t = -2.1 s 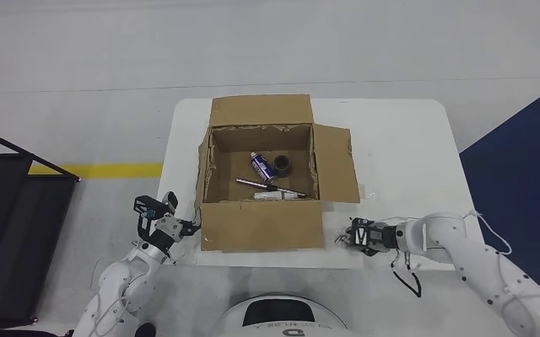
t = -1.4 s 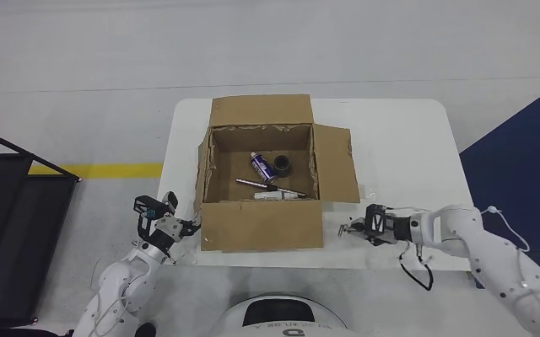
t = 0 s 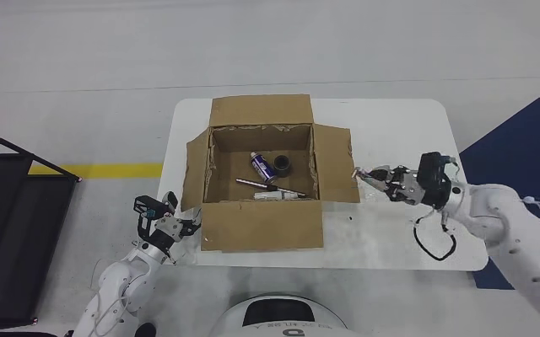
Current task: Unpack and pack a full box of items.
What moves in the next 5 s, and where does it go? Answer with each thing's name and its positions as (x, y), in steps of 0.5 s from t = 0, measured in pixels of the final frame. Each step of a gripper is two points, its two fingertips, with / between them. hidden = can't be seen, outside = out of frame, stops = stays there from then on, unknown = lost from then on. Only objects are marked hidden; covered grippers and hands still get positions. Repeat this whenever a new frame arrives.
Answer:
small metal part: (358, 172) (308, 171) hidden (289, 180) stops
robot's left gripper: (171, 193)/(211, 210) (171, 193)/(211, 210) (171, 193)/(211, 210) (171, 193)/(211, 210) (170, 193)/(210, 209) (146, 197)/(190, 200) (145, 177)/(194, 185) (176, 170)/(220, 185) (179, 173)/(223, 189) stops
robot's right gripper: (366, 174)/(366, 173) (294, 170)/(294, 170) (270, 174)/(277, 154) (336, 141)/(345, 123) (372, 159)/(390, 124) (366, 154)/(384, 118) (367, 153)/(384, 118) (367, 153)/(384, 118) (367, 153)/(384, 118) (372, 167)/(393, 131) (352, 167)/(368, 135)

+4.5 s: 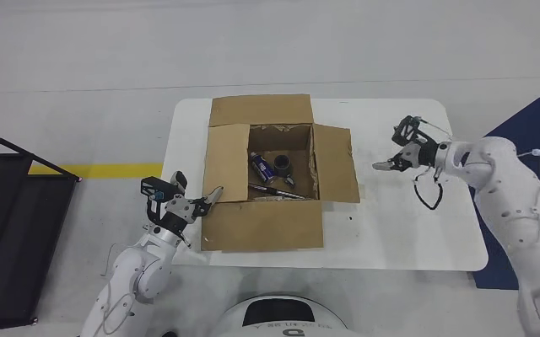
brown cardboard box: (265, 171) (265, 171) (265, 171) (265, 171) (263, 172) (263, 172) (262, 172) (262, 172) (262, 172) (262, 168) (260, 182)
robot's left gripper: (179, 173)/(223, 189) (179, 173)/(223, 189) (179, 173)/(223, 189) (166, 172)/(213, 184) stops
robot's right gripper: (372, 167)/(393, 131) (352, 167)/(368, 135) (345, 145)/(356, 120) (324, 154)/(339, 120) (315, 160)/(332, 122) (320, 150)/(340, 113) (301, 149)/(323, 110) (298, 141)/(326, 107) (293, 135)/(313, 117) (292, 122)/(306, 106) (291, 122)/(299, 101)

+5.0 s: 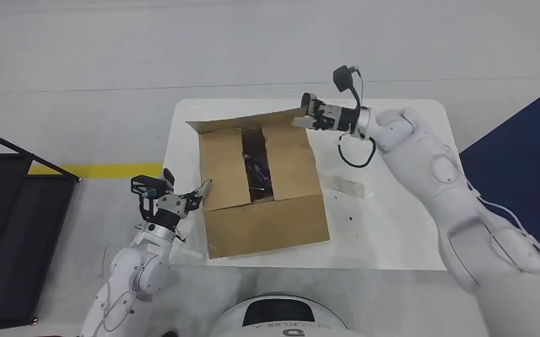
brown cardboard box: (260, 182) (261, 184) (261, 187) (262, 187) (260, 174) (260, 171) (260, 171) (260, 171) (260, 171) (260, 171) (268, 167)
robot's left gripper: (165, 170)/(212, 181) (157, 172)/(203, 183) (150, 186)/(192, 210) (187, 197)/(221, 233) (174, 179)/(215, 207) (162, 165)/(210, 182) (160, 170)/(203, 173) (154, 178)/(196, 178) (137, 172)/(183, 168) (160, 149)/(200, 144) (180, 133)/(220, 130)
robot's right gripper: (291, 122)/(299, 101) (290, 152)/(295, 122) (289, 153)/(295, 123) (287, 158)/(293, 127) (295, 151)/(301, 117) (323, 150)/(329, 108) (321, 163)/(328, 123) (321, 162)/(328, 127) (316, 174)/(322, 141) (319, 177)/(325, 144) (334, 176)/(340, 143)

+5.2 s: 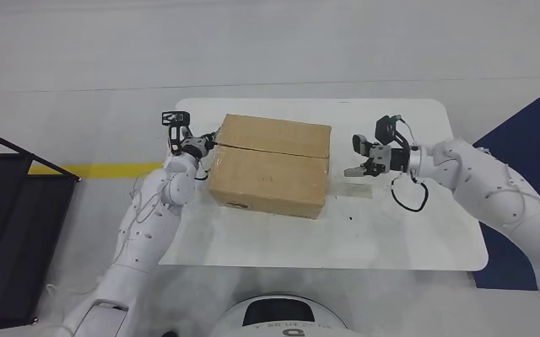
robot's left gripper: (187, 130)/(227, 129) (156, 153)/(197, 151) (171, 121)/(221, 128) (193, 135)/(239, 145) stops
robot's right gripper: (343, 174)/(350, 141) (349, 170)/(357, 138) (349, 170)/(357, 138) (349, 170)/(357, 138) (351, 178)/(363, 145) (340, 189)/(356, 156) (328, 188)/(351, 156) (329, 167)/(359, 143) (325, 187)/(350, 156) (325, 173)/(355, 146) (322, 195)/(347, 161)

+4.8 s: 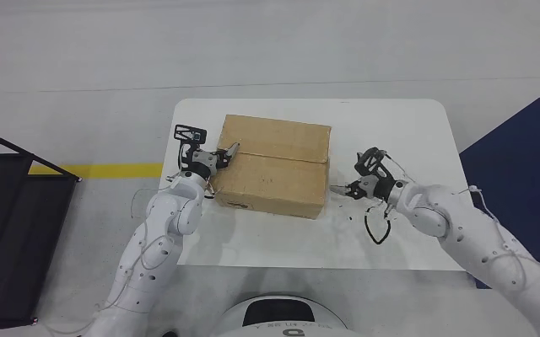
clear tape strip: (347, 189) (345, 171) (348, 139) (350, 142) (322, 152) (312, 160) (311, 162) (313, 163) (316, 164) (311, 165) (304, 160)
robot's right gripper: (328, 189)/(355, 156) (321, 169)/(353, 144) (331, 151)/(369, 136) (335, 150)/(377, 134) (303, 156)/(349, 130) (250, 165)/(290, 126) (252, 139)/(298, 104) (272, 144)/(315, 112) (346, 154)/(368, 144) (333, 163)/(339, 159) (331, 160)/(331, 156)

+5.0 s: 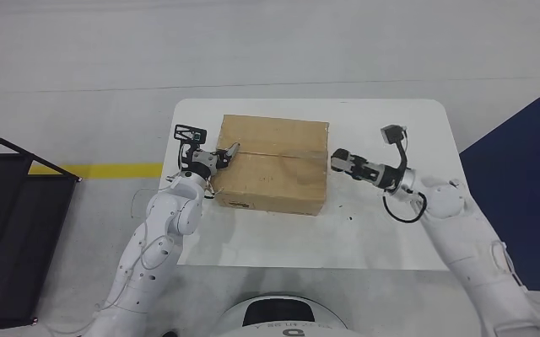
clear tape strip: (304, 160) (302, 160) (302, 160) (302, 160) (302, 160) (300, 149) (291, 138) (279, 140) (279, 142) (279, 147) (279, 148)
robot's right gripper: (331, 160)/(331, 156) (293, 172)/(300, 165) (288, 160)/(302, 128) (292, 174)/(327, 134) (280, 161)/(308, 126) (286, 123)/(287, 123) (279, 106)/(280, 106) (238, 98)/(238, 97) (210, 108)/(229, 89) (283, 102)/(295, 91) (331, 124)/(346, 112)

